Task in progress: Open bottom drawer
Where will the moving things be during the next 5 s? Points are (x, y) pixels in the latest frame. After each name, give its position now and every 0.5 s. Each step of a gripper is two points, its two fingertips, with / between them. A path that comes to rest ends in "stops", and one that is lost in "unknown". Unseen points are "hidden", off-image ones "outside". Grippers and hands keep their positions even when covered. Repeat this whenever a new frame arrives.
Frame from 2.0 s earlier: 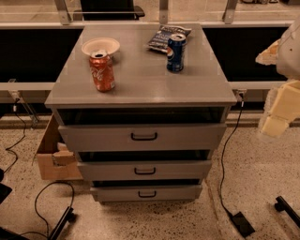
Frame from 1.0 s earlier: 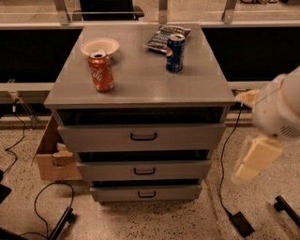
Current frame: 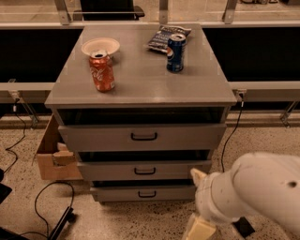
white robot gripper with yellow fingers: (192, 171)/(188, 238) (189, 179)/(187, 238) (175, 191)/(172, 238) (170, 203)/(167, 238) (169, 206)/(163, 238) (169, 203)/(163, 238) (165, 194)/(159, 238) (167, 190)/(163, 233) (166, 192)/(163, 234) (167, 193)/(164, 234) (170, 190)/(167, 229)

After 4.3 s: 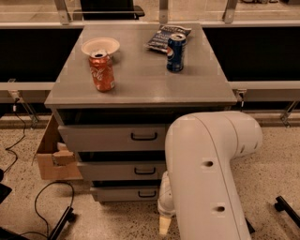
gray drawer with black handle: (147, 192) (147, 192) (147, 192) (147, 192) (147, 192) (147, 193) (147, 202) (147, 204) stops
white robot gripper with yellow fingers: (165, 194)/(163, 235) (169, 191)/(166, 231) (172, 188)/(170, 226) (175, 186)/(172, 219) (175, 186)/(174, 207) (177, 187)/(176, 198) (182, 203)/(181, 210) (181, 203)/(180, 210) (180, 202)/(180, 212) (180, 197)/(178, 228) (180, 197)/(176, 235)

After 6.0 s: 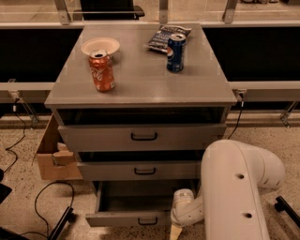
gray drawer with black handle: (147, 205) (147, 206) (147, 208) (147, 208) (147, 208) (147, 208) (147, 208) (147, 208) (147, 208) (147, 209) (147, 212)
white robot gripper with yellow fingers: (177, 203)/(173, 238) (177, 208)/(173, 238) (176, 214)/(174, 238) (173, 220)/(171, 238) (174, 220)/(171, 238) (176, 215)/(172, 238) (176, 204)/(172, 238) (175, 204)/(172, 238) (176, 205)/(173, 238) (176, 209)/(175, 238) (177, 218)/(175, 238)

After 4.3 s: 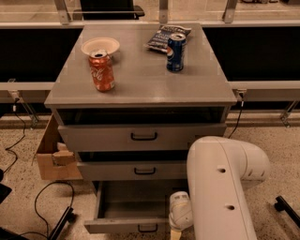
gray drawer with black handle: (147, 208) (147, 211) (147, 213) (147, 214) stops
white robot gripper with yellow fingers: (176, 206)/(174, 238) (176, 215)/(175, 238) (177, 224)/(176, 238) (178, 226)/(177, 238) (179, 228)/(178, 238) (179, 229)/(178, 238) (179, 229)/(178, 238) (179, 229)/(178, 238) (179, 229)/(178, 238) (178, 230)/(177, 238) (179, 226)/(178, 238)

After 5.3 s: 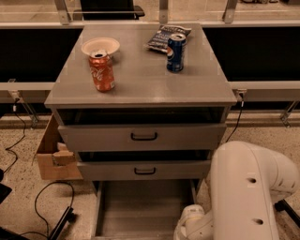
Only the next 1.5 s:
white robot gripper with yellow fingers: (179, 222)/(178, 238) (184, 219)/(184, 238) (189, 216)/(189, 238) (193, 214)/(193, 238)

